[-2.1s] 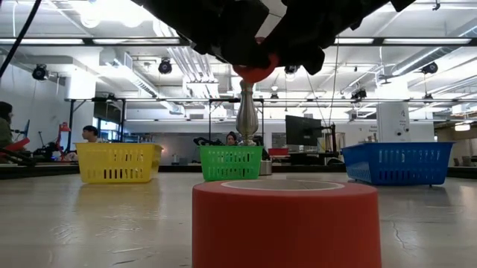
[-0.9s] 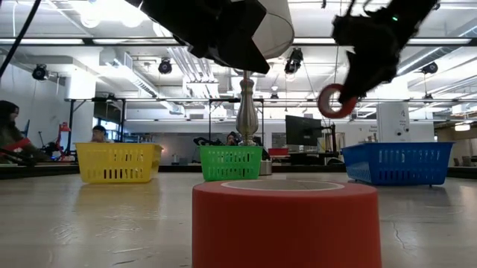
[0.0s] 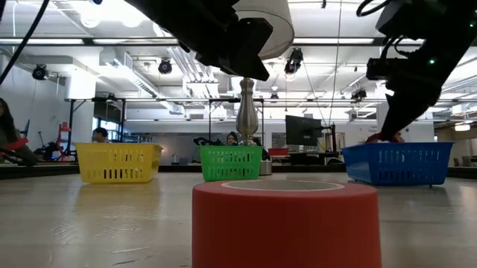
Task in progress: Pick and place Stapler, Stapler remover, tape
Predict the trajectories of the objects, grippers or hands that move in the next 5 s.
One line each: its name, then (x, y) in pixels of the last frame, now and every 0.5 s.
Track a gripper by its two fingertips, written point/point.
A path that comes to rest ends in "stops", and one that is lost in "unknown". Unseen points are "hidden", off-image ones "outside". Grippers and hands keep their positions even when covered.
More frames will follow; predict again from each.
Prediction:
red tape roll: (285, 232) (285, 232) (285, 232) (285, 232) (285, 232) (284, 226) (281, 216) (279, 206) (288, 149) (295, 103) (297, 104)
robot's left gripper: (258, 74)/(264, 77) (262, 78)/(268, 80) (298, 79)/(299, 74) (288, 50)/(286, 31) (297, 85)/(294, 36) (282, 191)/(277, 176) (274, 199)/(269, 195) (292, 182)/(292, 183) (297, 106)/(299, 107) (287, 84)/(289, 85) (281, 81)/(284, 83)
robot's right gripper: (382, 140)/(384, 139) (355, 112)/(360, 114) (343, 107)/(345, 115) (343, 123)/(345, 129) (343, 123)/(344, 129) (340, 120)/(337, 124) (326, 108)/(325, 113) (325, 106)/(324, 113) (314, 85)/(314, 100) (298, 97)/(299, 113) (289, 103)/(289, 111)

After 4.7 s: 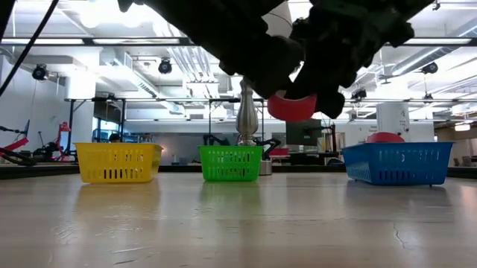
red tape roll: (292, 103) (300, 105) (336, 104) (383, 124) (395, 132) (392, 141) (388, 143) (382, 145) stops
robot's left gripper: (284, 83)/(286, 84) (284, 82)/(289, 85) (281, 85)/(290, 90) (277, 93)/(285, 97) (275, 97)/(284, 101) (275, 97)/(283, 101) (275, 97)/(284, 101) (275, 98)/(283, 102) (268, 67)/(277, 70) outside outside
robot's right gripper: (287, 102)/(289, 117) (298, 106)/(297, 112) (334, 113)/(332, 119) (379, 122)/(377, 124) (396, 137)/(392, 140) (386, 134)/(381, 136) (377, 131)/(373, 133) (373, 133)/(369, 132) (368, 96)/(364, 101) (354, 28)/(349, 40) (353, 26)/(349, 37)

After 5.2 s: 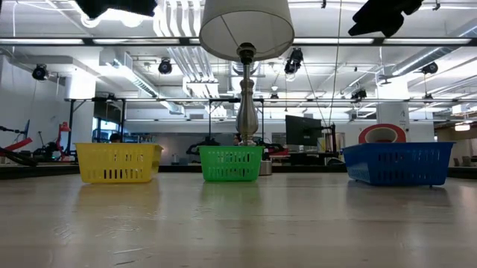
robot's left gripper: (158, 11)/(160, 3) (149, 17)/(146, 5) (127, 34)/(124, 25) (115, 51)/(111, 42) (115, 54)/(112, 47) (115, 58)/(112, 52) stops
robot's right gripper: (354, 22)/(350, 34) (365, 7)/(359, 20) outside/(386, 3) outside outside/(387, 8) (391, 13)/(379, 28) (386, 38)/(374, 52) (386, 44)/(373, 55) stops

